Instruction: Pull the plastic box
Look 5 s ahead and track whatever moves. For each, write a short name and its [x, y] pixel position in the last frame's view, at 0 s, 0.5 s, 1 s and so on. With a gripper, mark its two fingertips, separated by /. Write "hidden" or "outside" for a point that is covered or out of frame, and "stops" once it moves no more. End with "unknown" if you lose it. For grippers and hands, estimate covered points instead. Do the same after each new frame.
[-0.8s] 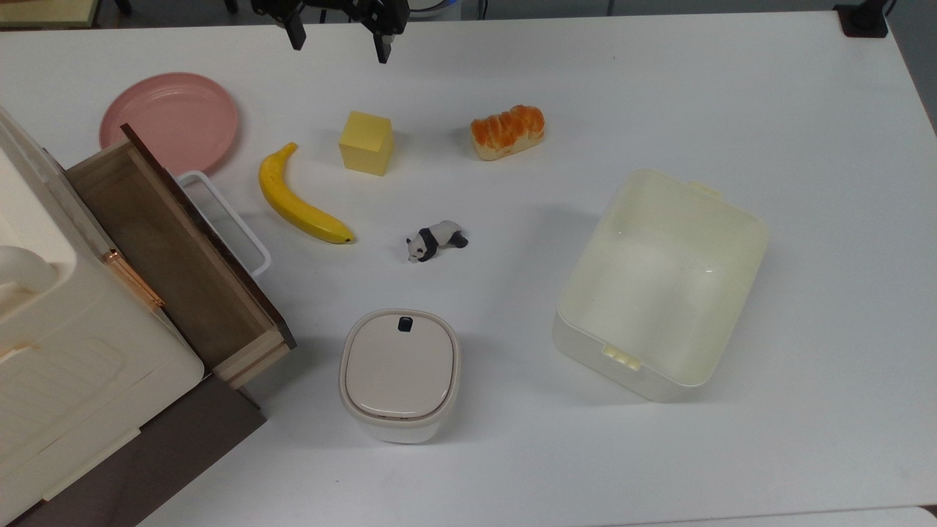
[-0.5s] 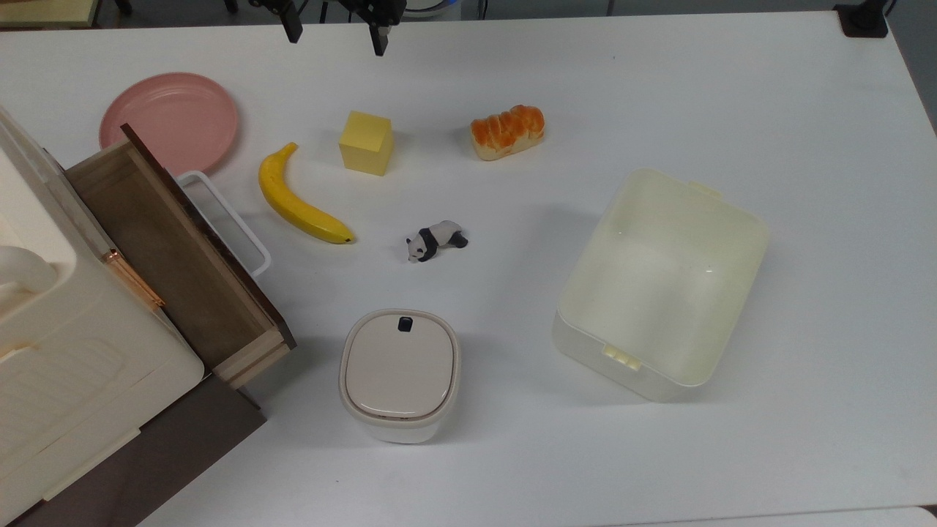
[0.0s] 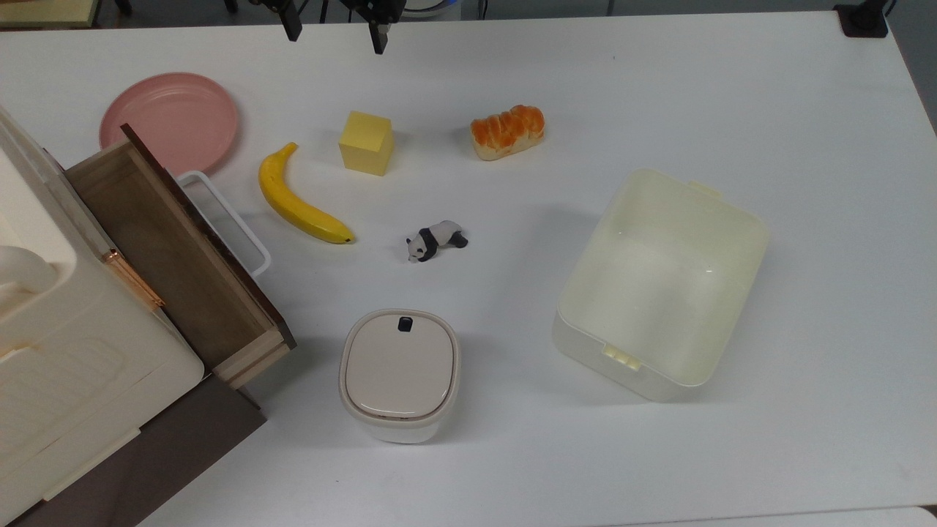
translucent plastic box: [660, 284] [660, 284] [660, 284] [660, 284] [660, 284] [660, 284] [660, 284] [660, 284] [660, 284] [655, 280] [618, 262]
gripper: [301, 36]/[378, 48] [301, 36]/[378, 48] [320, 43]/[400, 46] [424, 82]/[499, 53] [552, 172]/[612, 131] [602, 202]/[648, 156] [635, 224]/[669, 176] [628, 252]/[658, 203] [605, 263]/[634, 216] [593, 259]/[620, 213] [556, 236]/[582, 191]

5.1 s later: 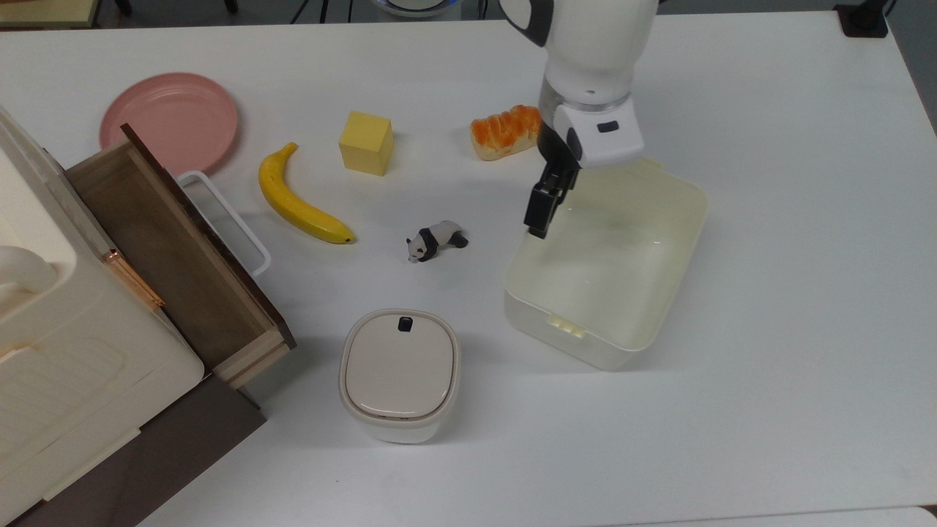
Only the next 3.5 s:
translucent plastic box: [605, 256] [563, 235] [548, 227] stops
gripper: [541, 232]/[568, 188] [499, 207]/[526, 162] [484, 184]/[524, 146] [422, 76]/[492, 58] [360, 48]/[440, 51] [317, 30]/[397, 38] [323, 23]/[403, 38] [325, 23]/[405, 38]

